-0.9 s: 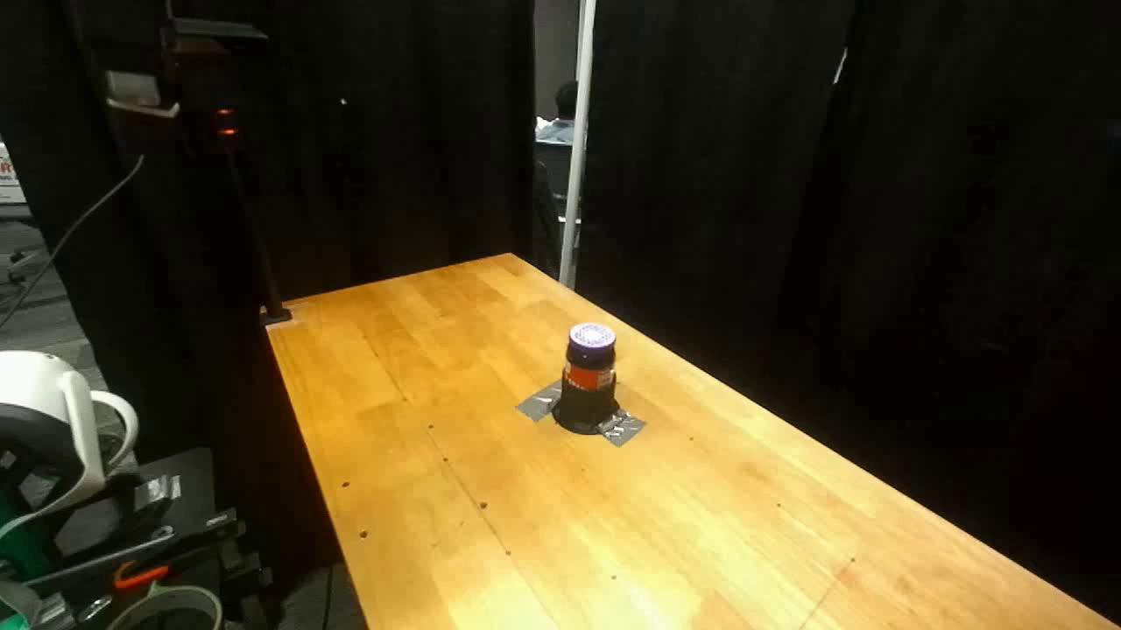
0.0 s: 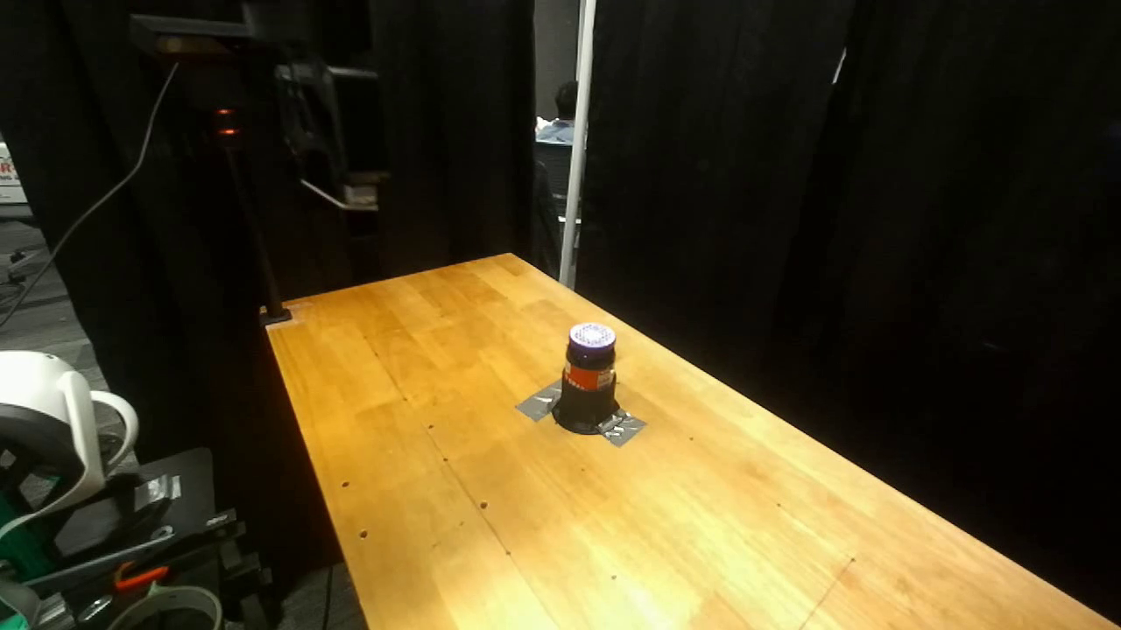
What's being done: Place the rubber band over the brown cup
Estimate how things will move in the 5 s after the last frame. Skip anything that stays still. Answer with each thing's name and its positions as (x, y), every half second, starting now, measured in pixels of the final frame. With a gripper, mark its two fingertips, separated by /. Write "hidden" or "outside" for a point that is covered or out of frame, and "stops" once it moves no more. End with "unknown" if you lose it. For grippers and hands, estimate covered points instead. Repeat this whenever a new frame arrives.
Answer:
rubber band: hidden (496, 297) (556, 305) (582, 307) (596, 313) (599, 329) (599, 336) (607, 332) (604, 334) (588, 344) (586, 348)
gripper: (362, 234)/(325, 208) (513, 325)/(464, 294) (583, 331)/(534, 305) (604, 335)/(558, 310) (619, 338)/(571, 314) (624, 353)/(574, 332) (625, 364)/(576, 342) (632, 356)/(586, 335) (625, 362)/(580, 340) (609, 369)/(562, 346) (603, 372)/(553, 349)

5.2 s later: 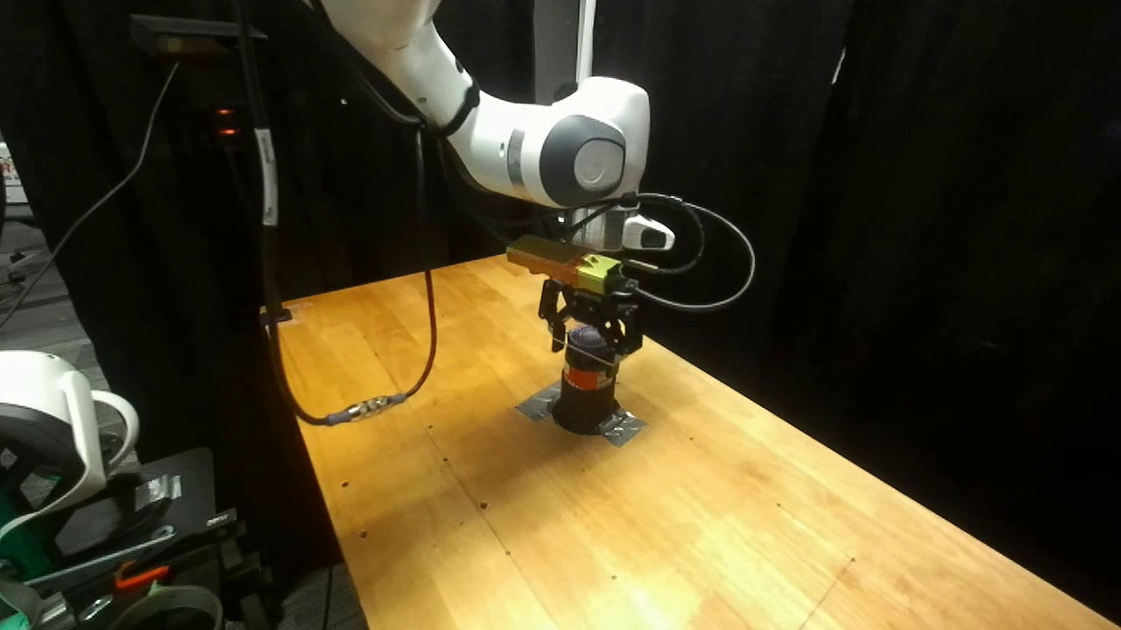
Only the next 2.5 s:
gripper: (611, 374)/(560, 351) (604, 375)/(553, 356) (579, 373)/(548, 363) (544, 362)/(539, 360) (533, 326)/(528, 323) (537, 384)/(514, 371)

